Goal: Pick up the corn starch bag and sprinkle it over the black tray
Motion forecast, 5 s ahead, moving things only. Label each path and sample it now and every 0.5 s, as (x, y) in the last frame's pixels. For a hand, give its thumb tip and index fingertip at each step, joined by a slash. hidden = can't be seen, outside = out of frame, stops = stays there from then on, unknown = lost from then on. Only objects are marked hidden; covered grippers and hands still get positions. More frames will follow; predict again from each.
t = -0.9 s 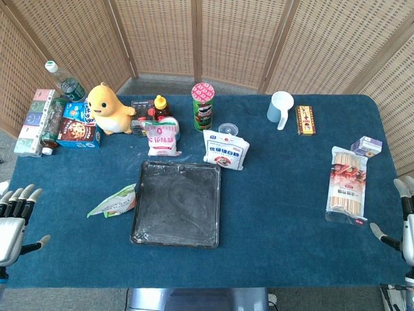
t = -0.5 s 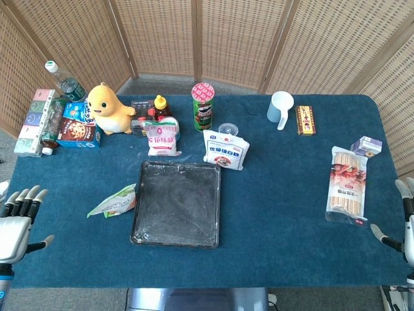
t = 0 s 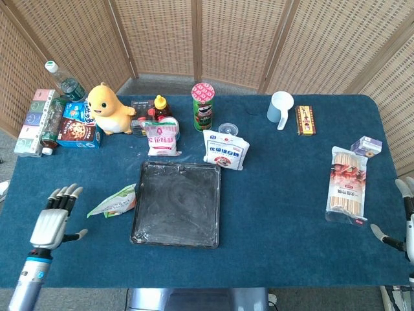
green and white corn starch bag: (117, 202) (118, 201) (121, 205) (126, 197) (132, 201) (144, 200) (152, 200) (157, 203) (140, 196) (127, 188) (133, 198)
left hand: (87, 231)/(82, 188) (116, 224)/(109, 182) (119, 216)/(116, 178) (116, 205)/(115, 188) (112, 202)/(115, 188) (122, 194)/(126, 183) (139, 197)/(146, 189) (144, 197)/(152, 189) (118, 196)/(120, 181) (113, 198)/(110, 185) (117, 208)/(105, 174)
right hand: (372, 225)/(397, 180) (369, 226)/(391, 181) (369, 227)/(391, 181) (366, 227)/(387, 181) (365, 227)/(386, 181) (367, 227)/(389, 181) (368, 227)/(390, 181) (369, 226)/(392, 181) (367, 227)/(389, 181) (365, 227)/(387, 181) (364, 229)/(383, 182)

